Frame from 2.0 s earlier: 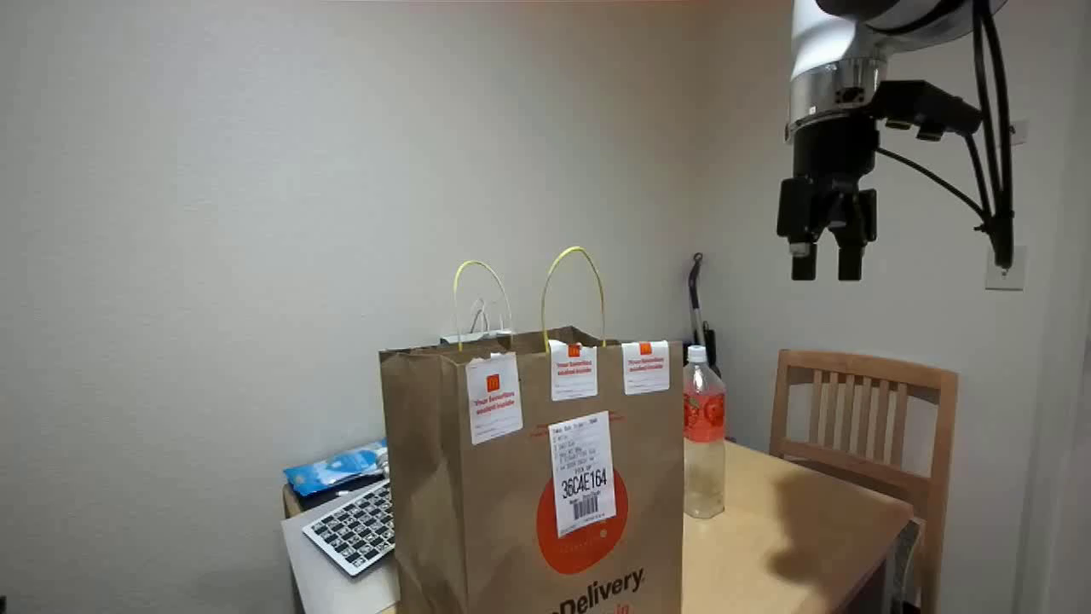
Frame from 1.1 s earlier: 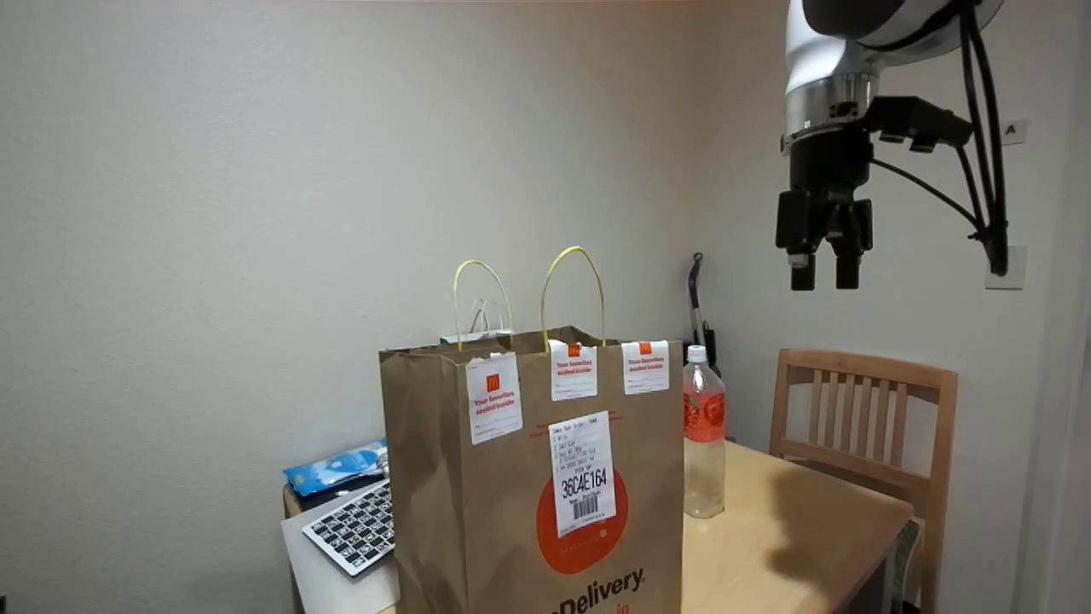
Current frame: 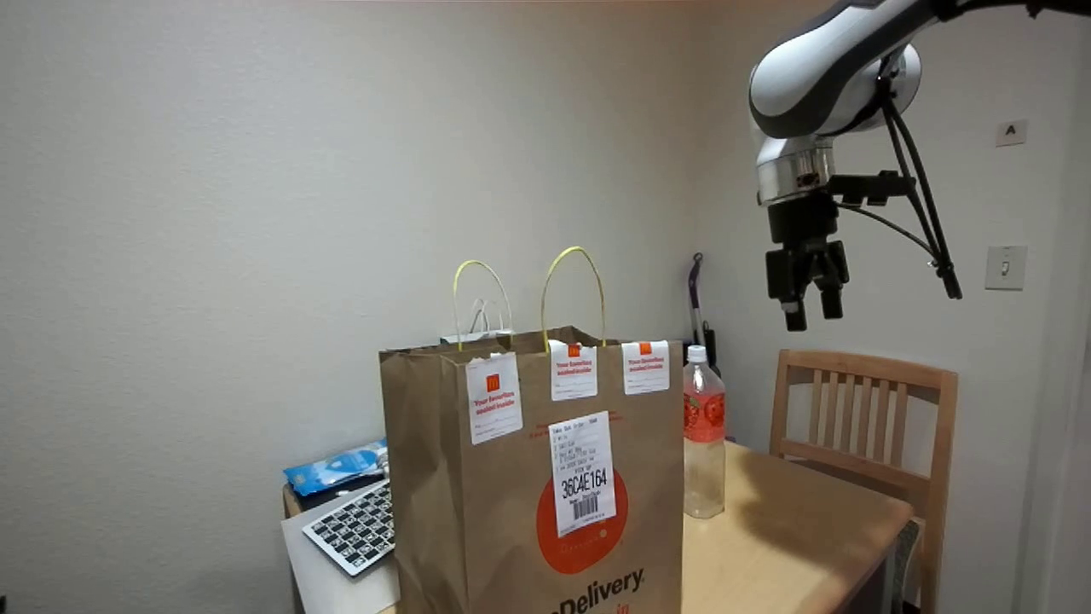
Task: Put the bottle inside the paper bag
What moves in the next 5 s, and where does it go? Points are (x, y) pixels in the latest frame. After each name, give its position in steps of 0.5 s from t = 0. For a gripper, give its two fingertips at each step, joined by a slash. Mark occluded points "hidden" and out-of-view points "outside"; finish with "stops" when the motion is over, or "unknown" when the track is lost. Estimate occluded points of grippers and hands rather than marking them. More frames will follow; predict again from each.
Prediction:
clear plastic bottle with red label: (701, 437) (701, 437) (701, 437) (701, 437) (701, 437) (701, 437) (701, 437) (701, 437) (706, 435) (703, 390) (680, 355)
gripper: (834, 319)/(799, 331) (773, 346)/(736, 354) (763, 349)/(727, 358) (761, 361)/(725, 370) (740, 356)/(705, 366) (728, 361)/(697, 371) (710, 365)/(688, 373) (703, 365)/(692, 369) (710, 354)/(698, 357) (712, 310)/(697, 311) (704, 298)/(689, 299)

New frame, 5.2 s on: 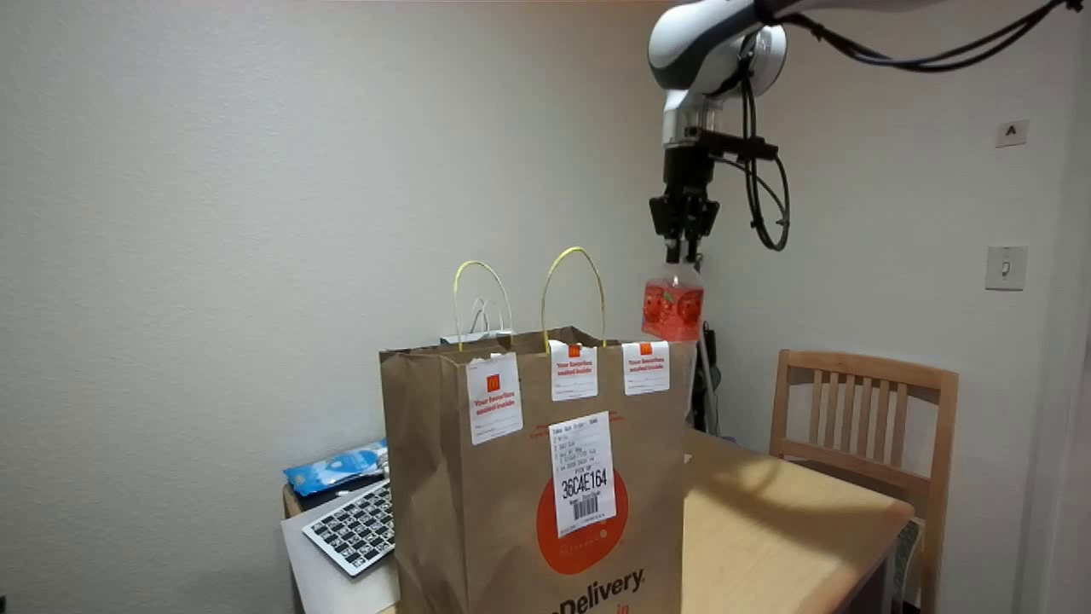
clear plastic bottle with red label: (670, 341) (654, 308) (638, 275) (589, 201) (565, 184) (546, 180) (530, 165) (573, 181) (525, 235) (497, 320) (541, 369)
gripper: (690, 264)/(675, 265) (677, 207)/(662, 206) (663, 194)/(648, 193) (619, 103)/(604, 102) (582, 85)/(567, 84) (577, 89)/(561, 86) (570, 53)/(552, 44) (616, 55)/(595, 42) (570, 132)/(552, 123) (537, 225)/(522, 221) (557, 242)/(535, 236)

